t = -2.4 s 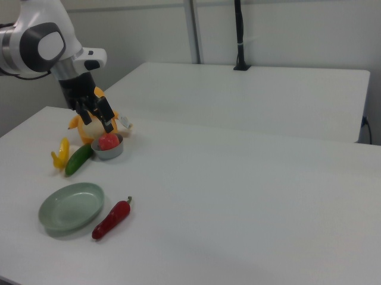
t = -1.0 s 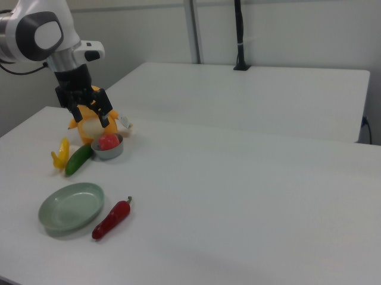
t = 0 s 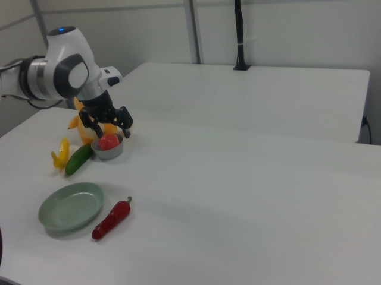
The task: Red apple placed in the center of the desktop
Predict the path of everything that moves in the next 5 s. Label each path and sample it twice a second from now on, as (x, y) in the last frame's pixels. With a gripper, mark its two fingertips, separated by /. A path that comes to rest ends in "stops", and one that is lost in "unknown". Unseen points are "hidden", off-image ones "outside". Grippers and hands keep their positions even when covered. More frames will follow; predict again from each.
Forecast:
gripper: (127, 136)/(103, 136) (125, 132)/(99, 139) (121, 131)/(97, 139) (123, 135)/(100, 142) (116, 134)/(93, 142) (115, 136)/(92, 144) (117, 137)/(95, 147) (120, 137)/(99, 146) (118, 139)/(102, 146) (117, 134)/(102, 141) (116, 107)/(99, 116)

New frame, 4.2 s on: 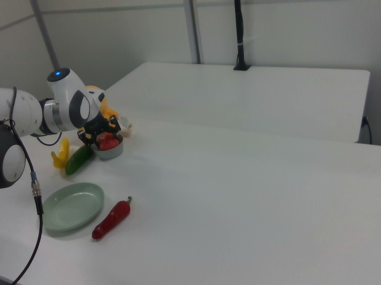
red apple: (108, 143) (108, 139) (109, 134) (119, 143) (144, 170) (150, 191) (153, 204) (155, 203) (158, 202) (161, 199) (163, 196)
gripper: (117, 139)/(101, 146) (117, 120)/(101, 128) (115, 111)/(97, 119) (124, 140)/(104, 145) (156, 166)/(135, 168) (161, 197)/(139, 196) (165, 204)/(144, 204) (167, 202)/(146, 202) (171, 199)/(150, 200) (171, 201)/(150, 201) (174, 193)/(153, 193)

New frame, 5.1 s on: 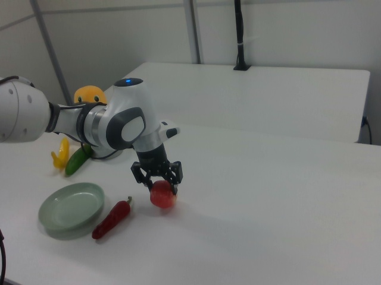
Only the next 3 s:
gripper: (175, 193)/(155, 192) (176, 194)/(155, 194) (178, 192)/(151, 192) (181, 182)/(154, 182) (167, 143)/(141, 139) (135, 125)/(114, 115) (134, 127)/(108, 122)

